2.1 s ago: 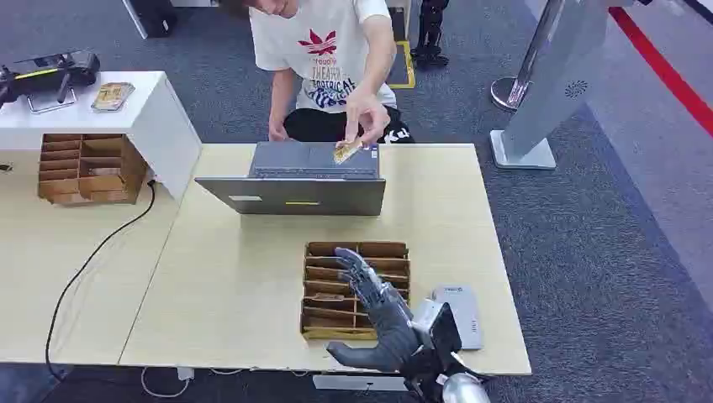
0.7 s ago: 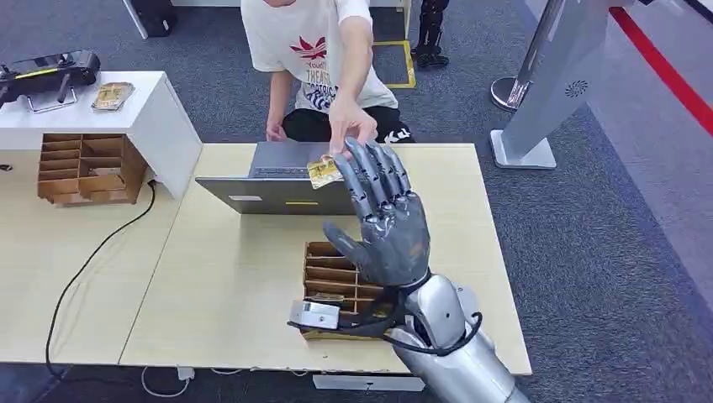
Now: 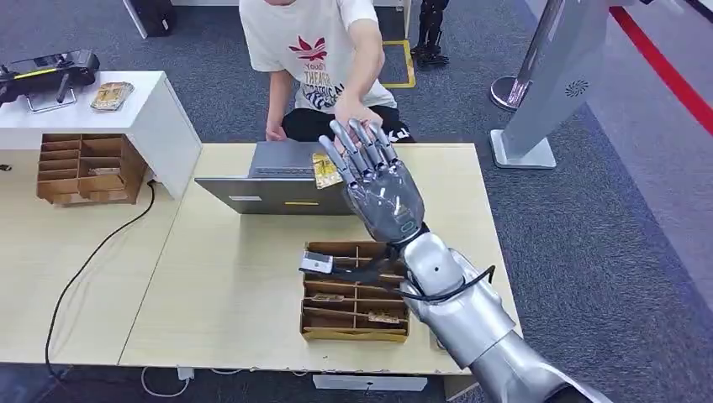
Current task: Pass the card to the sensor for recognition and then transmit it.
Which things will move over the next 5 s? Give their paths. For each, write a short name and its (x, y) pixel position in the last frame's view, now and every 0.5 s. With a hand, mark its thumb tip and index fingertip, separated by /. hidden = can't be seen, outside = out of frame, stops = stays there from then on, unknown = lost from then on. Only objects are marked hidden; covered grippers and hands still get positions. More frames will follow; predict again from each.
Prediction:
gold patterned card: (330, 169) (350, 171) (374, 168) (398, 164) (435, 191) (446, 234) (465, 280) (478, 303) (472, 304) (474, 299) (477, 301)
robot hand: (344, 191)/(322, 138) (355, 178)/(346, 166) (387, 173)/(382, 161) (418, 167)/(418, 156) (457, 196)/(462, 185) (463, 237)/(471, 229) (484, 282)/(491, 275) (496, 306)/(500, 297) (488, 305)/(490, 294) stops
human hand on the right: (339, 153)/(354, 153) (356, 155)/(373, 153) (377, 153)/(395, 152) (398, 151)/(417, 152) (438, 181)/(451, 184) (441, 193)/(450, 193) stops

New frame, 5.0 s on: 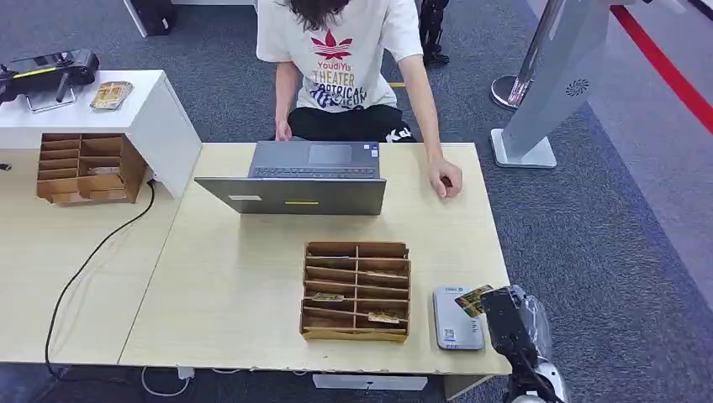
gold patterned card: (477, 301) (468, 311) (458, 315) (458, 314) (458, 313) (459, 314) (456, 317) (449, 319) stops
light gray card reader: (458, 317) (455, 323) (448, 328) stops
robot hand: (489, 299)/(492, 289) (479, 305)/(482, 293) (470, 308)/(474, 296) (469, 308)/(472, 296) (468, 308)/(470, 297) (470, 310)/(471, 298) (465, 312)/(466, 300) (458, 311)/(460, 299) (459, 306)/(461, 294) stops
human hand on the right: (441, 196)/(449, 196) (443, 197)/(450, 196) (442, 197)/(449, 196) (440, 197)/(448, 197) (439, 197)/(447, 197) (437, 197)/(446, 197) (434, 196)/(447, 198) (428, 196)/(449, 201) stops

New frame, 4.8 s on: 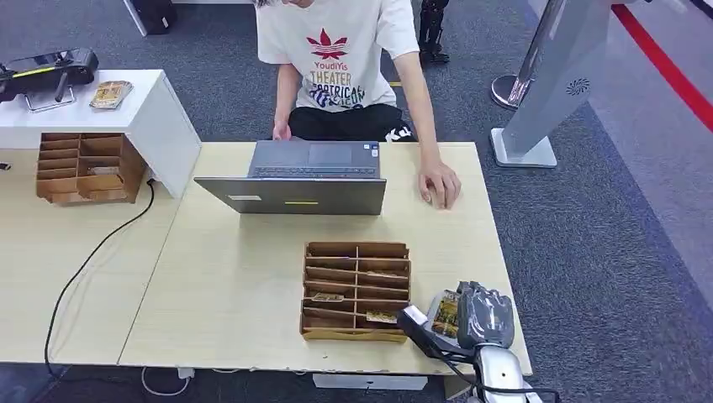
gold patterned card: (449, 316) (448, 316) (448, 316) (447, 315) (447, 314) (446, 312) (445, 310) (445, 307) (465, 273) (469, 253) (449, 242)
smartphone: (295, 144) (295, 144) (295, 144) (306, 140) (316, 136) (324, 132) (322, 132) (321, 132) (316, 133) (310, 135) (301, 137)
robot hand: (460, 302)/(461, 288) (459, 302)/(460, 288) (459, 302)/(459, 288) (459, 300)/(459, 287) (458, 299)/(459, 286) (457, 298)/(459, 285) (455, 295)/(456, 282) (455, 292)/(457, 280) (479, 262)/(482, 251) (486, 244)/(487, 234) (467, 234)/(466, 223)
human hand on the left: (289, 138)/(282, 146) (289, 138)/(282, 146) (289, 138)/(282, 146) (300, 133)/(292, 143) (311, 129)/(303, 140) (321, 124)/(311, 138) (327, 119)/(310, 137) (324, 122)/(309, 137) (325, 122)/(303, 137) (320, 126)/(297, 138) (303, 125)/(286, 139)

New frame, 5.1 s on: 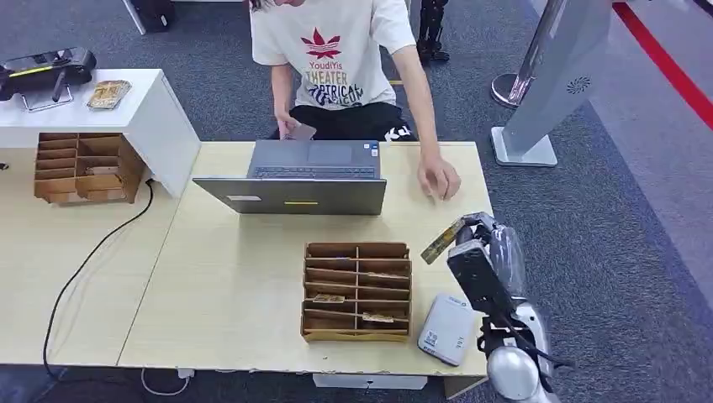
gold patterned card: (443, 240) (436, 194) (410, 138) (390, 126) (384, 128) hidden (443, 188) (442, 192) (442, 194) (447, 196) (450, 200)
smartphone: (300, 137) (295, 138) (294, 140) (293, 142) (294, 143) (297, 144) (298, 144) (310, 132) (326, 116) (295, 138) (294, 137)
robot hand: (462, 232)/(461, 220) (459, 181)/(457, 170) (435, 130)/(431, 118) (412, 117)/(410, 104) (393, 134)/(397, 106) (384, 165)/(417, 96) (425, 193)/(519, 144) (399, 243)/(470, 187) (370, 273)/(401, 217) (391, 265)/(388, 257) (385, 274)/(393, 252)
human hand on the left: (300, 125)/(284, 139) (291, 131)/(280, 141) (289, 132)/(277, 143) (286, 134)/(278, 144) (288, 135)/(279, 144) (296, 135)/(281, 144) (299, 135)/(283, 144) (312, 124)/(296, 136) (324, 107)/(311, 121) (290, 135)/(280, 144) (289, 134)/(278, 144)
human hand on the right: (427, 194)/(441, 199) (422, 178)/(438, 181) (385, 131)/(408, 138) (387, 120)/(393, 148) (396, 125)/(401, 142) (424, 159)/(437, 162) (437, 188)/(448, 182) (438, 191)/(448, 186) (437, 188)/(450, 186) (441, 191)/(456, 185) (447, 197)/(465, 190)

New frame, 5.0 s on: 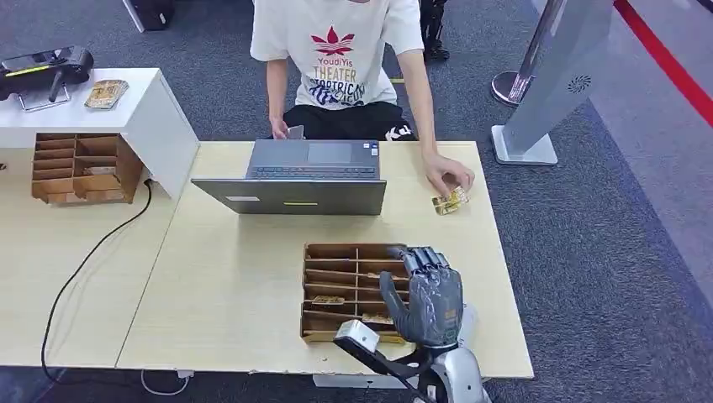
gold patterned card: (450, 200) (448, 201) (443, 198) (434, 189) (436, 189) (437, 199) (438, 204) (430, 200) (440, 185) (433, 192) (426, 200)
gold patterned card: (384, 277) (384, 277) (384, 277) (384, 277) (384, 277) (384, 277) (384, 277) (385, 277) (385, 275) (395, 259) (404, 244)
robot hand: (385, 274)/(393, 252) (385, 269)/(390, 259) (379, 276)/(383, 260) (377, 280)/(380, 258) (378, 281)/(381, 261) (379, 281)/(382, 261) (379, 282)/(383, 264) (382, 282)/(382, 269) (382, 279)/(383, 267) (393, 263)/(395, 253) (404, 247)/(408, 239)
human hand on the right: (447, 197)/(465, 190) (435, 199)/(446, 203) (427, 199)/(441, 202) (422, 193)/(435, 194) (421, 185)/(431, 191) (415, 194)/(429, 200) (420, 201)/(451, 208) (423, 193)/(453, 204) (433, 180)/(443, 186) (425, 186)/(439, 194) (416, 191)/(435, 202)

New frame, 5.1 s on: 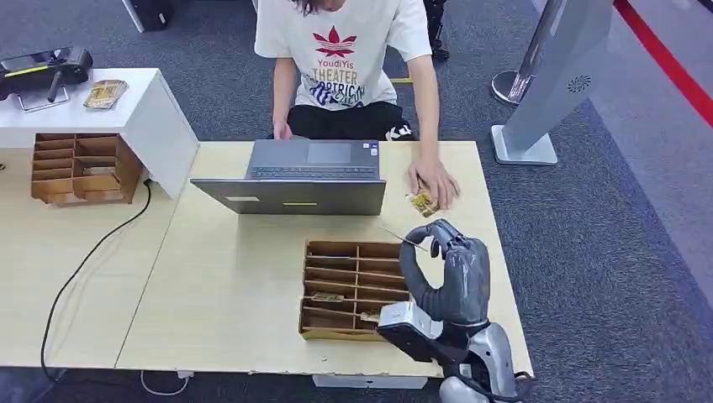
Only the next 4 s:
gold patterned card: (405, 240) (407, 226) (405, 209) (396, 173) (401, 125) hidden hidden hidden (414, 178)
robot hand: (407, 244)/(410, 236) (411, 231)/(415, 223) (412, 215)/(416, 207) (402, 179)/(406, 169) (401, 135)/(405, 118) (397, 157)/(401, 125) (392, 178)/(434, 108) (435, 179)/(479, 133) (467, 186)/(479, 168)
human hand on the right: (414, 193)/(435, 204) (412, 190)/(428, 200) (409, 184)/(422, 194) (406, 163)/(414, 174) (404, 126)/(387, 140) (413, 147)/(429, 155) (414, 173)/(430, 183) (393, 168)/(412, 182) (364, 148)/(387, 170)

